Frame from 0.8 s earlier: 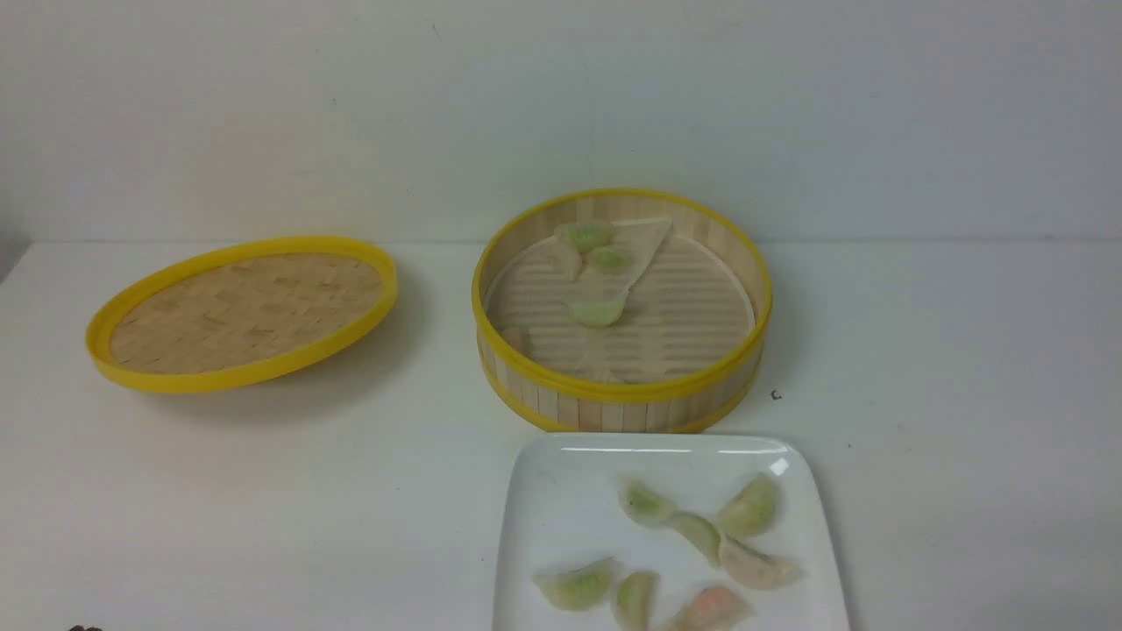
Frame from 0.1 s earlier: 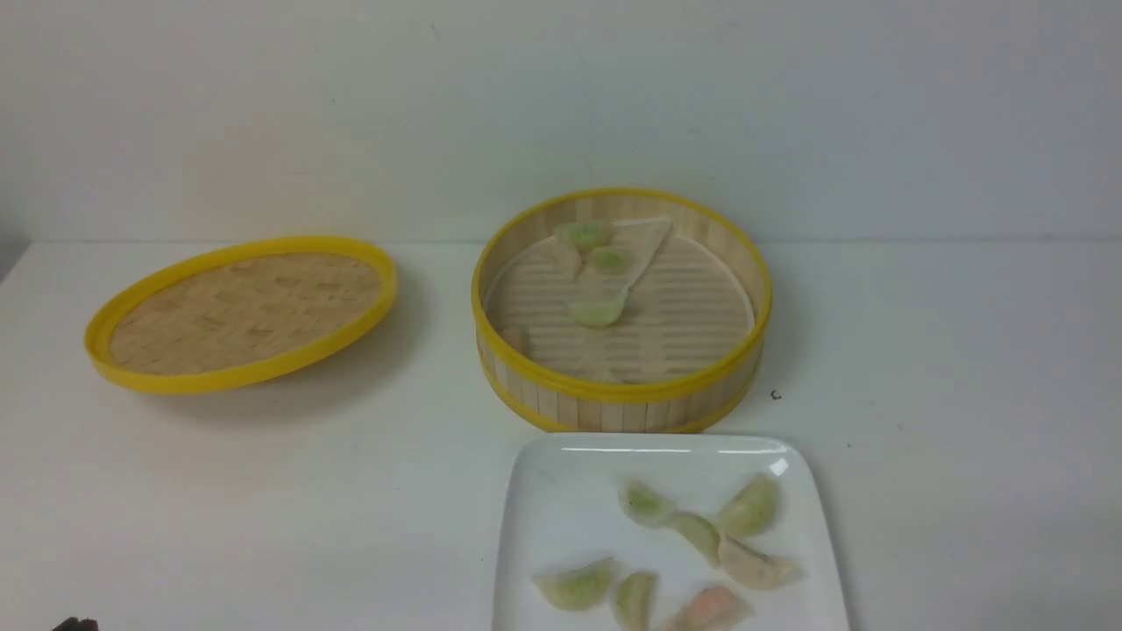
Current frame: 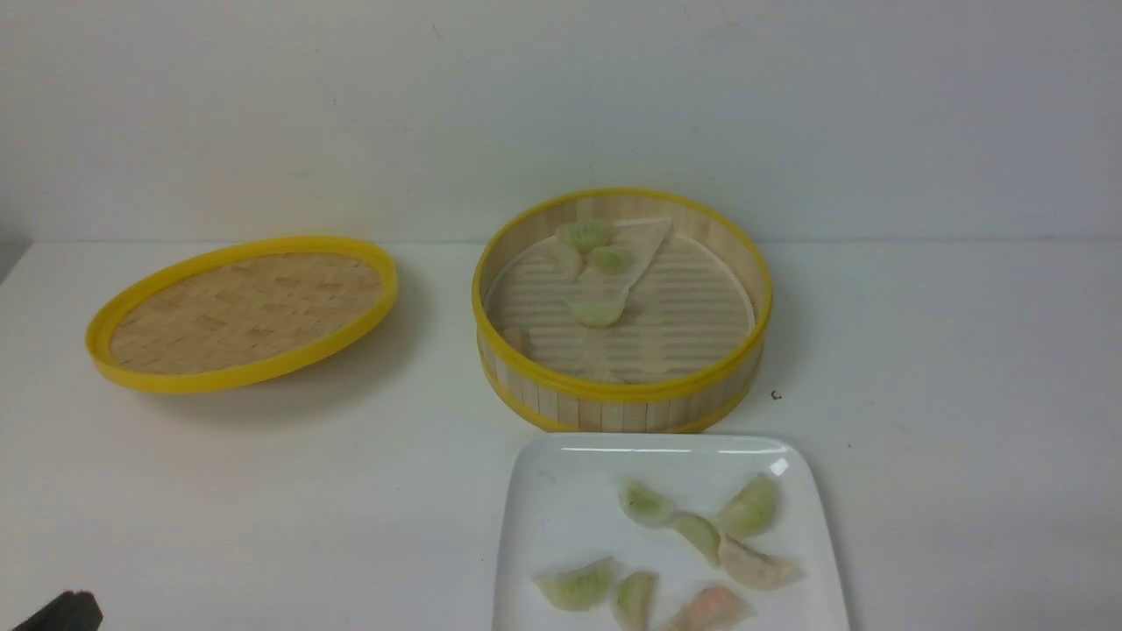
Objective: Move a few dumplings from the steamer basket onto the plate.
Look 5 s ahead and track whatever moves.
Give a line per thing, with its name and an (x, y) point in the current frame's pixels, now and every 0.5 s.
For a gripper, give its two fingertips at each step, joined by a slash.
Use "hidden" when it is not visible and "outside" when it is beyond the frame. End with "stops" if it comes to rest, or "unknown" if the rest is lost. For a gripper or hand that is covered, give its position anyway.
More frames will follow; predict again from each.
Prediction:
green dumpling: (598, 307) (598, 307) (598, 307) (598, 307) hidden hidden hidden hidden hidden hidden (596, 488)
robot's left gripper: (88, 615)/(88, 615) outside (170, 340)/(170, 340) (440, 347)/(440, 347) (510, 268)/(510, 268) (589, 287)/(597, 294) (598, 308)/(627, 337) (600, 265)/(620, 278) (533, 433)/(557, 450) (590, 486)/(623, 513) (570, 286)/(621, 300)

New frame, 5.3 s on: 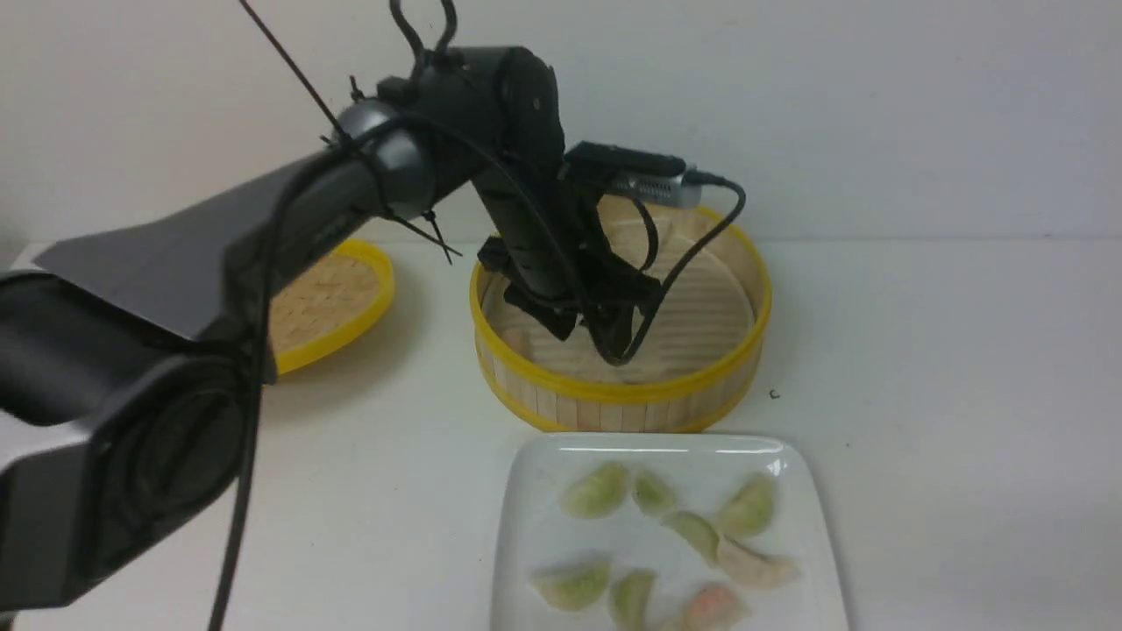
pale pink dumpling: (601, 375) (598, 375) hidden hidden (577, 610) (563, 615) stops
robot's left gripper: (577, 328)/(621, 343) (587, 375)/(625, 387) (610, 280)/(617, 282) (532, 415)/(541, 419) (554, 608)/(566, 617) (537, 520)/(565, 540) (473, 396)/(473, 396) (344, 372)/(344, 372) (69, 470)/(69, 470) outside outside

